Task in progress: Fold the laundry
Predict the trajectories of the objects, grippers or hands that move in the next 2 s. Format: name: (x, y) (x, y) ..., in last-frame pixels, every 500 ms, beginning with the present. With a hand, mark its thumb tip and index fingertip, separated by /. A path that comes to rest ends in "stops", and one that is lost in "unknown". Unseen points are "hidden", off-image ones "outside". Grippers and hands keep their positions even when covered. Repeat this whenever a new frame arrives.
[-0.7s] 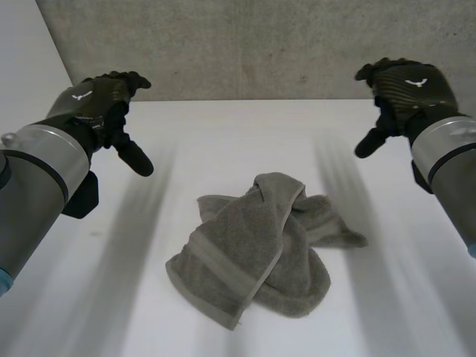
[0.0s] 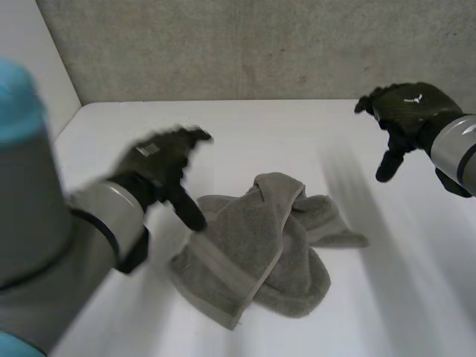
gray towel: (260, 248) (263, 244) (262, 234) (247, 202) (231, 170)
left robot hand: (201, 226)/(209, 138) (209, 243)/(214, 188) (211, 249)/(215, 221) (189, 211)/(194, 186) (167, 174)/(174, 152)
right robot hand: (382, 178)/(357, 110) (368, 198)/(343, 136) (353, 211)/(328, 157) (328, 199)/(308, 160) (302, 187)/(287, 162)

